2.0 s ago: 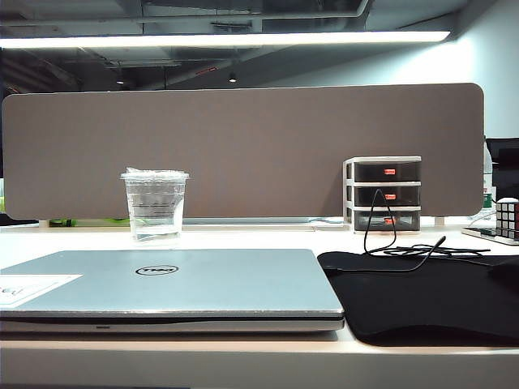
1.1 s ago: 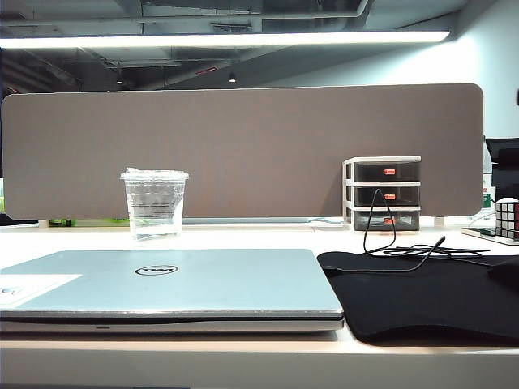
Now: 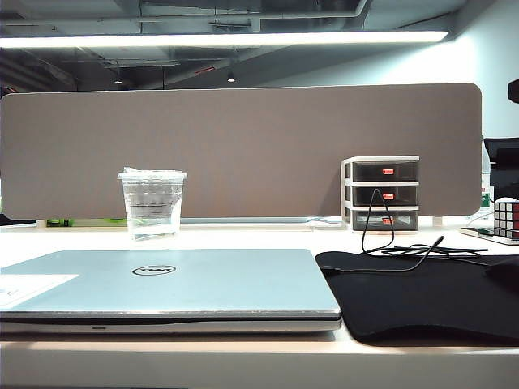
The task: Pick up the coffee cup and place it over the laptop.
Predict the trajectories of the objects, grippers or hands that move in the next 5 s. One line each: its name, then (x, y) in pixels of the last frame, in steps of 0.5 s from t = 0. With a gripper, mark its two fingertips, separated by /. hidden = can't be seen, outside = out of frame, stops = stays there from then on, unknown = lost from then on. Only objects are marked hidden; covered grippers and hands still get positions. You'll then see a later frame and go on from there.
clear plastic lidded cup: (154, 203) (154, 203) (154, 203) (154, 203) (154, 203) (154, 203) (154, 203) (154, 203) (154, 204) (154, 202) (147, 182)
robot's left gripper: outside outside (37, 95)/(89, 82) (91, 141)/(135, 140) (92, 206)/(125, 202) (116, 221)/(140, 220) (145, 214)/(163, 213) (155, 223)/(174, 224) (156, 218)/(177, 221) (160, 217)/(173, 219) (158, 185)/(171, 184)
robot's right gripper: (517, 89)/(517, 89) (517, 89)/(517, 89) (517, 100)/(517, 100) stops

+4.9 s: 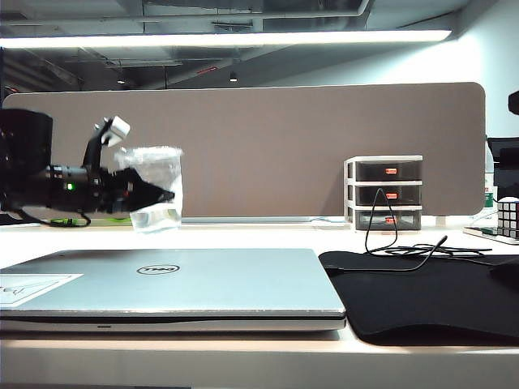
clear plastic lidded cup: (152, 189) (133, 158) (131, 175) (133, 201) (134, 205) (135, 205) stops
robot's left gripper: (160, 195)/(173, 194) (144, 165)/(158, 162) (153, 194)/(169, 191) (145, 212)/(163, 211) (142, 223)/(169, 225) (126, 219)/(153, 218) (75, 200)/(110, 199) (44, 159)/(70, 156) (44, 118)/(44, 118) (1, 70)/(2, 70) outside
robot's right gripper: (517, 100)/(517, 100) (517, 101)/(517, 101) (516, 100)/(516, 100) (515, 103)/(515, 103) (516, 118)/(516, 118) (515, 118)/(515, 118) (515, 111)/(515, 111) (516, 111)/(516, 111) outside outside outside

